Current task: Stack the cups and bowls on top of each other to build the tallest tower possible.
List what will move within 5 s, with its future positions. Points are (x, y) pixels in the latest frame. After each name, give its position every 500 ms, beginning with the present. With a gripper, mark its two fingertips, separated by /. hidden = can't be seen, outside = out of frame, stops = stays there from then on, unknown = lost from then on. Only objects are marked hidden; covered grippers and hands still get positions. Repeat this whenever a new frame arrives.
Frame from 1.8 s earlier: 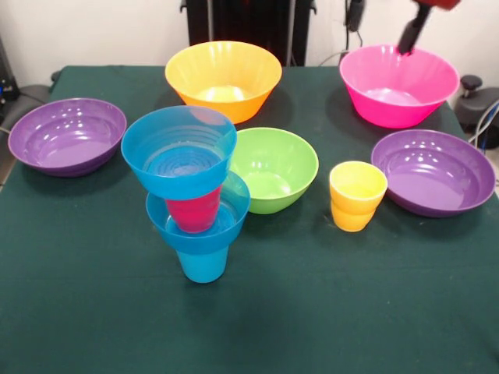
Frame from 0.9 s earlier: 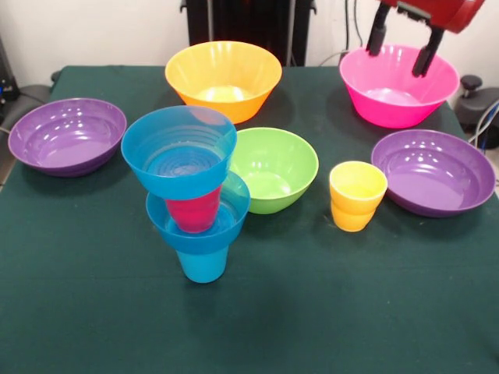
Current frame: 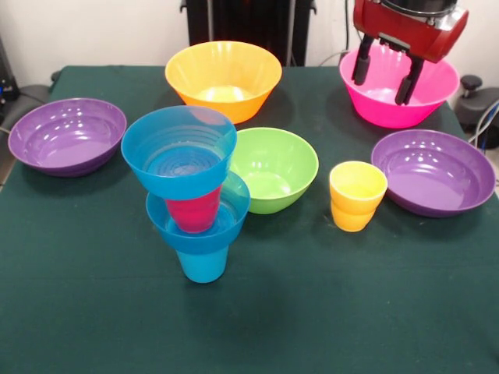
red robot gripper: (358, 83)/(401, 104) (359, 74)/(401, 94) (343, 74)/(379, 94) (337, 80)/(371, 100) (335, 83)/(370, 103) (332, 92)/(367, 113) (319, 114)/(354, 134) (311, 127)/(345, 147) (318, 129)/(351, 148) (328, 132)/(361, 149) (334, 131)/(371, 144)

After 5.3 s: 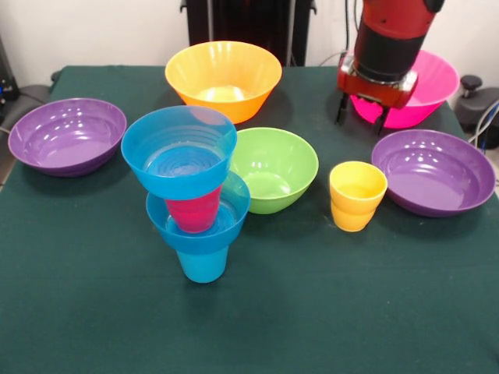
red robot gripper: (338, 124)/(377, 135) (351, 96)/(387, 106) (336, 96)/(372, 105) (310, 118)/(344, 126) (298, 136)/(331, 145) (304, 145)/(336, 154) (313, 148)/(346, 155) (319, 143)/(353, 149) (322, 133)/(358, 140) (318, 139)/(355, 146) (310, 153)/(346, 159)

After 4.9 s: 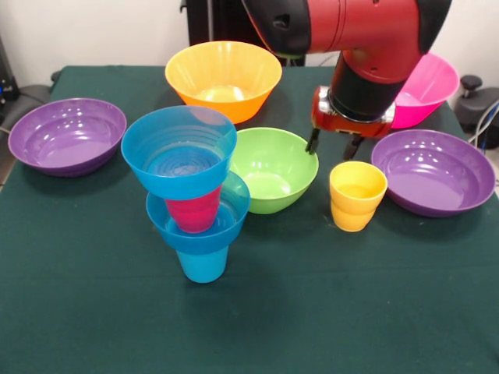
green bowl: (269, 170) (269, 170) (269, 170) (269, 170) (276, 167) (281, 165) (283, 164) (282, 158) (273, 164) (271, 164) (278, 158)
red robot gripper: (310, 153)/(347, 159) (303, 157)/(340, 162) (301, 158)/(338, 163) (302, 161)/(338, 166) (301, 170)/(337, 172) (300, 172)/(336, 174) (299, 172)/(336, 174) (305, 170)/(329, 173) (304, 163)/(318, 170) (303, 162)/(317, 166) (317, 151)/(330, 154)

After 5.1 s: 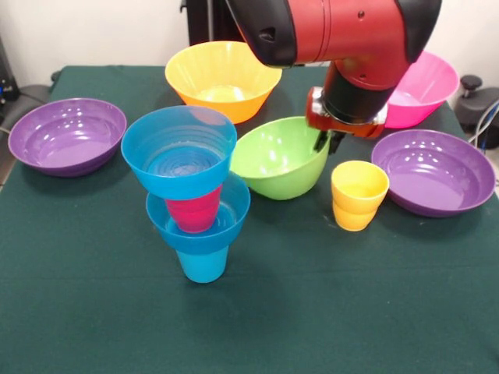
green bowl: (279, 157) (296, 131) (306, 113) (300, 105) (295, 96) (304, 71) (331, 34) (340, 26) (318, 15) (294, 18) (259, 34)
red robot gripper: (318, 150)/(331, 153) (334, 124)/(349, 127) (348, 104)/(362, 108) (345, 95)/(360, 101) (342, 87)/(359, 93) (354, 59)/(371, 66) (384, 15)/(402, 22) (398, 5)/(419, 12) (382, 0)/(403, 2) (358, 5)/(378, 12) (321, 28)/(340, 41)

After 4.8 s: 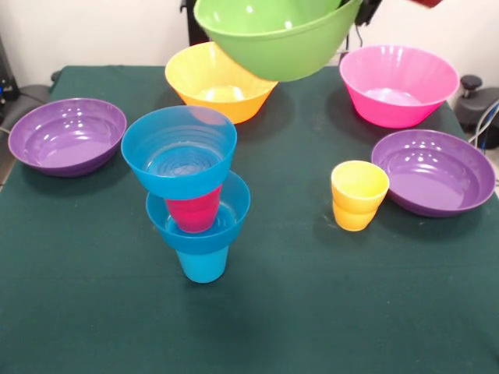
green bowl: (278, 24) (230, 49) (219, 56) (215, 56) (201, 50) (184, 38) (179, 28) (175, 37) (183, 60) (187, 77) (183, 81)
red robot gripper: (341, 13)/(361, 24) (293, 49)/(310, 65) (281, 59)/(297, 76) (276, 58)/(293, 77) (264, 51)/(280, 72) (250, 37)/(265, 62) (245, 26)/(260, 52) (244, 32)/(259, 61) (249, 52)/(264, 79) (251, 69)/(265, 94) (245, 73)/(261, 98)

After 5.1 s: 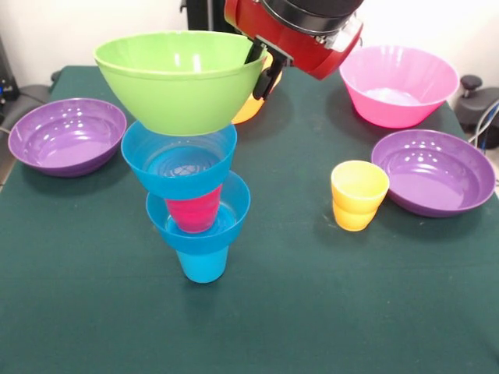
green bowl: (182, 81) (174, 82) (171, 95) (170, 103) (169, 111) (167, 119) (166, 119) (164, 120) (166, 120) (173, 120) (181, 121)
red robot gripper: (244, 73)/(260, 98) (237, 75)/(252, 100) (233, 89)/(248, 113) (230, 98)/(246, 120) (229, 108)/(244, 129) (225, 117)/(241, 139) (221, 124)/(237, 145) (219, 126)/(236, 147) (220, 128)/(237, 149) (228, 128)/(246, 148) (235, 128)/(253, 149)

